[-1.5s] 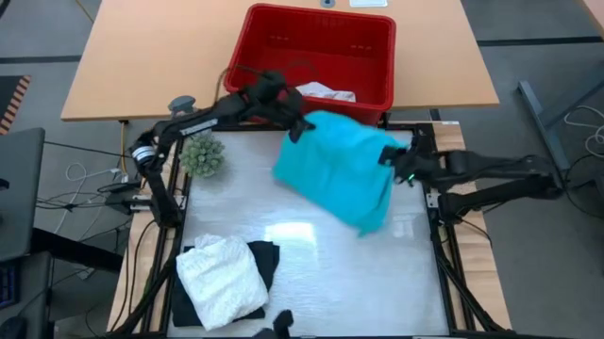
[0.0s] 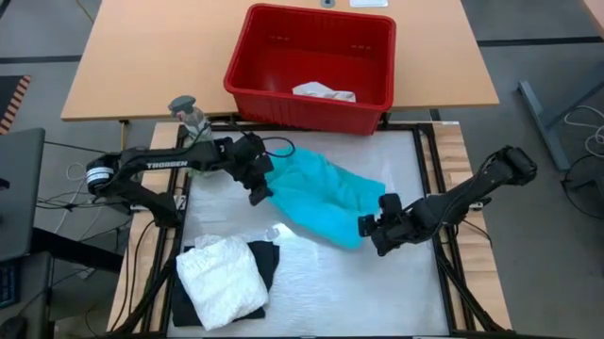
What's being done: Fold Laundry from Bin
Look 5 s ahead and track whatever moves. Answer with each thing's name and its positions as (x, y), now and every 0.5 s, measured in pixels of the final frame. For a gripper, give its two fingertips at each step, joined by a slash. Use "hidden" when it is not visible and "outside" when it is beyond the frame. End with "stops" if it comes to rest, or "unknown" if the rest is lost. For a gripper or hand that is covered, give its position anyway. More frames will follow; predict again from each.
turquoise shorts: (322, 196) (320, 197) (318, 197) (317, 199) (317, 220) (320, 230) stops
robot's left gripper: (273, 194)/(273, 194) (268, 195)/(269, 205) (258, 166)/(262, 179) (258, 157)/(263, 170) (258, 155)/(264, 169) (279, 182)/(279, 196) (297, 220)/(293, 235) (306, 221)/(304, 235) (305, 221)/(305, 224) (304, 218)/(303, 235) (308, 234)/(307, 237)
robot's right gripper: (362, 222)/(376, 220) (350, 215)/(363, 210) (355, 223)/(369, 221) (344, 230)/(344, 230) (344, 294)/(345, 291) (349, 292)/(354, 281) (358, 285)/(363, 274) stops

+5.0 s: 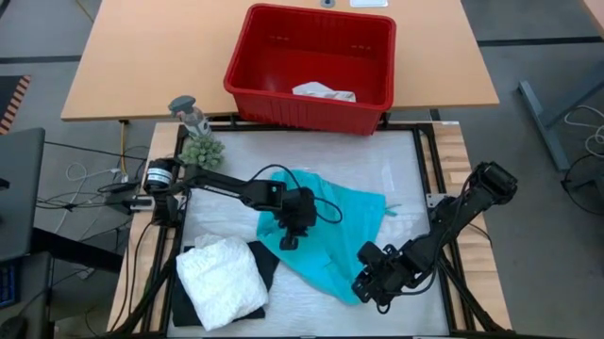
turquoise shorts: (320, 231) (313, 236) (306, 241) (302, 244) (301, 245) (301, 246) (301, 247) (301, 250) stops
robot's left gripper: (308, 234)/(307, 237) (290, 237)/(290, 237) (271, 278)/(271, 278) (247, 295)/(247, 295) (246, 295)/(246, 295) (245, 294)/(245, 294) (246, 294)/(246, 294) (247, 295)/(247, 295) (249, 298)/(249, 298) (248, 294)/(248, 294) (248, 293)/(248, 293)
robot's right gripper: (357, 281)/(365, 272) (353, 272)/(361, 264) (337, 262)/(343, 251) (322, 250)/(328, 239) (292, 293)/(293, 280) (295, 298)/(296, 287) (294, 311)/(294, 311) (303, 326)/(303, 310) (331, 336)/(330, 317) (341, 331)/(342, 312) (329, 329)/(329, 310)

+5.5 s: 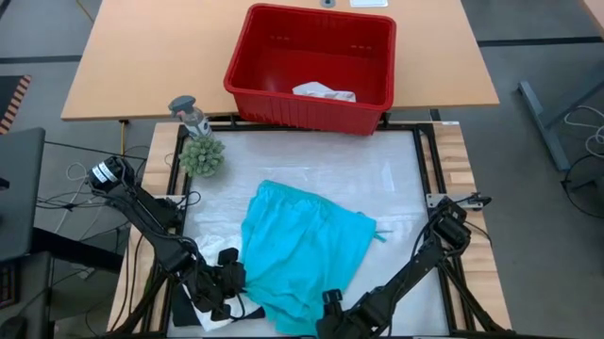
turquoise shorts: (302, 254) (302, 254) (302, 253) (307, 242) (312, 232) (310, 220) (310, 214) stops
robot's left gripper: (247, 291)/(247, 291) (246, 291)/(246, 291) (248, 289)/(248, 289) (257, 281)/(257, 281) (271, 231)/(271, 231) (274, 189)/(274, 189) (286, 174)/(286, 174) (289, 169)/(289, 169) (289, 156)/(294, 167) (288, 151)/(293, 165) (283, 151)/(289, 166)
robot's right gripper: outside/(323, 321) outside/(321, 331) (325, 324)/(325, 324) (339, 310)/(339, 310) (354, 263)/(354, 263) (353, 230)/(353, 230) (360, 223)/(361, 222) (358, 223)/(363, 219) (352, 219)/(362, 212) (333, 205)/(343, 199) (312, 195)/(321, 189)

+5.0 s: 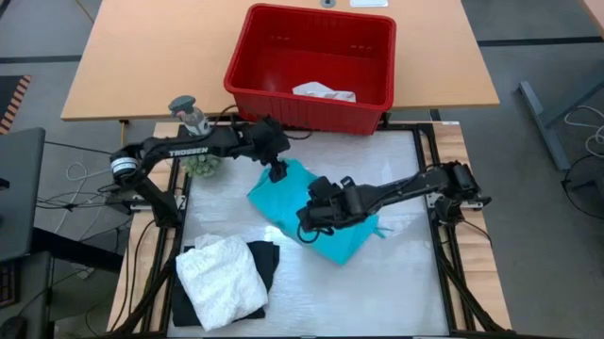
turquoise shorts: (313, 211) (313, 212) (315, 211) (320, 208) (315, 198) stops
robot's left gripper: (283, 151)/(289, 166) (298, 173)/(302, 186) (291, 184)/(295, 196) (294, 188)/(298, 200) (293, 174)/(299, 183) (296, 171)/(303, 179) (269, 152)/(279, 159) (275, 158)/(284, 165) (272, 161)/(278, 169) (271, 158)/(276, 166) (271, 168)/(277, 177)
robot's right gripper: (312, 195)/(321, 189) (319, 194)/(328, 189) (324, 204)/(330, 199) (323, 195)/(328, 190) (305, 204)/(308, 199) (307, 221)/(308, 217) stops

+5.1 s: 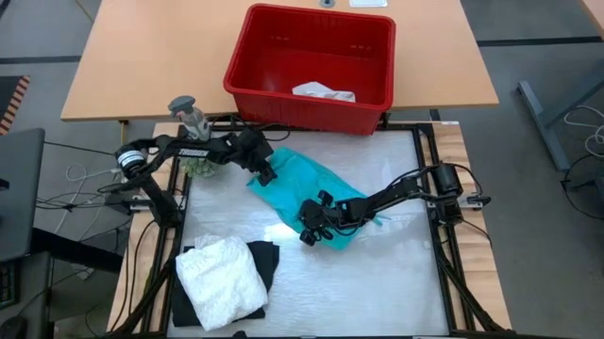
turquoise shorts: (311, 198) (311, 198) (312, 200) (309, 197) (304, 191) (301, 187) (299, 185) (297, 183) (299, 184) (305, 188) (312, 193)
robot's left gripper: (270, 166)/(277, 176) (273, 168)/(280, 176) (277, 176)/(277, 176) (273, 163)/(273, 163) (271, 161)/(271, 161) (283, 158)/(283, 158) (283, 161)/(283, 161) (275, 150)/(275, 150) (282, 154)/(282, 154) (296, 168)/(296, 168) (310, 178)/(310, 178)
robot's right gripper: (304, 221)/(306, 217) (304, 223)/(305, 219) (301, 218)/(303, 215) (315, 199)/(315, 199) (307, 199)/(307, 199) (291, 184)/(291, 184) (290, 179)/(290, 179) (310, 189)/(310, 189) (333, 207)/(333, 207) (328, 206)/(329, 206) (327, 204)/(327, 204)

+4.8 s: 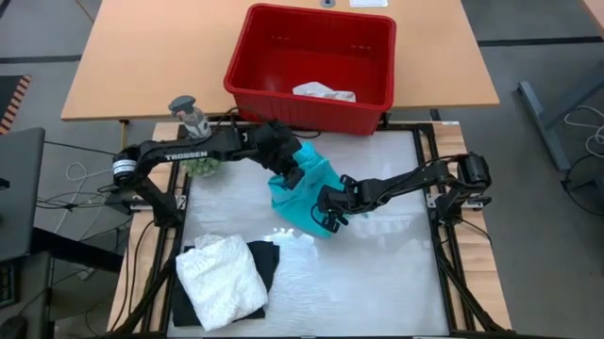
turquoise shorts: (310, 191) (316, 197) (322, 203) (323, 205) (324, 205) (327, 206) (330, 208) stops
robot's left gripper: (304, 173)/(304, 173) (320, 184)/(320, 184) (330, 196)/(330, 196) (328, 202)/(334, 208) (333, 190)/(338, 201) (284, 171)/(287, 187) (302, 185)/(304, 199) (310, 201)/(314, 209) (310, 184)/(316, 190) (307, 183)/(313, 188) (307, 190)/(317, 195)
robot's right gripper: (328, 204)/(328, 204) (334, 206)/(334, 206) (344, 207)/(344, 206) (348, 206)/(348, 205) (349, 194)/(349, 193) (327, 191)/(327, 191) (336, 210)/(336, 209) (340, 212)/(340, 212) (345, 201)/(345, 201) (352, 209)/(352, 209) (350, 210)/(350, 209)

